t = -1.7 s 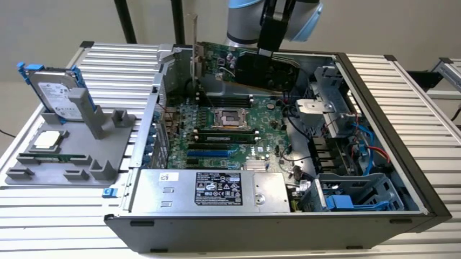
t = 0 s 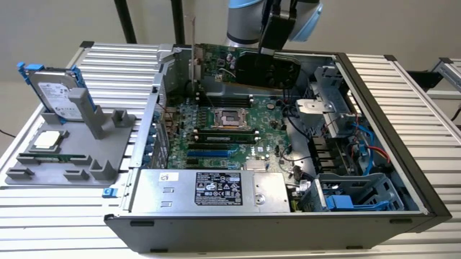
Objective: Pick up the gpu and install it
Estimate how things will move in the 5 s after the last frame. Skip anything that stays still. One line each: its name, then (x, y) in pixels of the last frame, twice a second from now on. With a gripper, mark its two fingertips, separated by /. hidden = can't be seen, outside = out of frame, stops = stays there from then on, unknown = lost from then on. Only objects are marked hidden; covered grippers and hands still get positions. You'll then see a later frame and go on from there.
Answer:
graphics card with black cooler: (245, 66) (245, 66) (245, 67) (246, 67) (246, 67) (245, 70) (245, 74) (244, 77) (244, 79) stops
black two-finger gripper: (264, 65)/(262, 59) (265, 65)/(262, 59) (265, 64)/(263, 59) (266, 64)/(263, 59) (266, 65)/(263, 60) (265, 68)/(262, 63) (265, 73)/(262, 67) (264, 77)/(262, 71) (265, 78)/(262, 72) stops

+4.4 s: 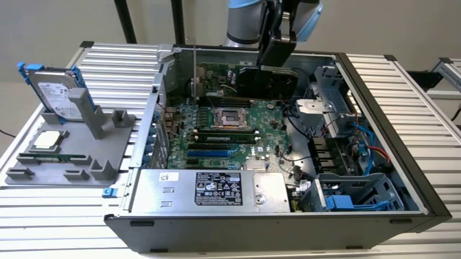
graphics card with black cooler: (244, 80) (244, 82) (244, 84) (244, 86) (242, 88) (242, 89) stops
black two-finger gripper: (265, 79)/(262, 73) (265, 81)/(262, 75) (265, 83)/(262, 77) (264, 85)/(262, 79) (264, 87)/(261, 82) (263, 88)/(260, 82) stops

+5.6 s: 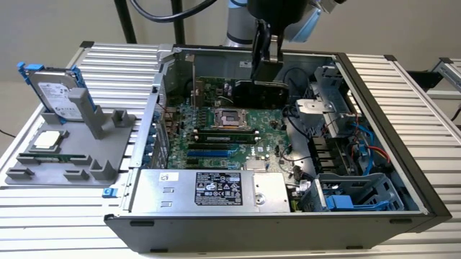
graphics card with black cooler: (240, 93) (239, 94) (239, 95) (239, 96) (239, 97) (239, 98) (238, 99) (238, 101) stops
black two-finger gripper: (260, 92)/(257, 86) (260, 94)/(257, 88) (259, 95)/(256, 89) (259, 96)/(256, 91) (259, 97)/(256, 91) (259, 98)/(256, 92) (259, 100)/(256, 94) (258, 102)/(256, 96) stops

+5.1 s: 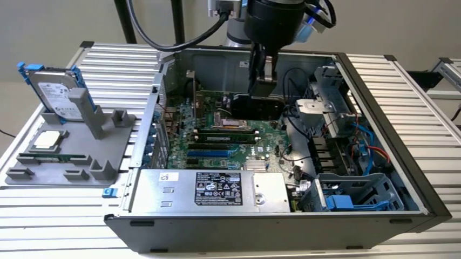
graphics card with black cooler: (238, 105) (237, 108) (237, 110) (236, 113) (236, 115) (235, 118) (234, 120) (234, 122) (232, 124) (229, 127) (226, 129)
black two-finger gripper: (258, 106)/(255, 100) (257, 108)/(255, 103) (257, 111)/(255, 105) (257, 114)/(255, 109) (256, 117)/(254, 111) (255, 119)/(253, 114) (254, 122)/(253, 116) (253, 124)/(252, 118) (251, 126)/(250, 121) (248, 128)/(247, 123) (246, 131)/(245, 125)

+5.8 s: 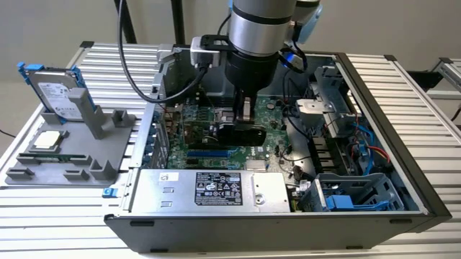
graphics card with black cooler: (222, 132) (218, 134) (215, 135) (212, 137) (208, 138) (206, 140) (204, 141) stops
black two-finger gripper: (241, 134)/(241, 128) (237, 135)/(237, 130) (233, 137)/(233, 131) (229, 138)/(229, 133) (225, 140)/(225, 134) (222, 141)/(223, 136) (220, 143)/(220, 137) stops

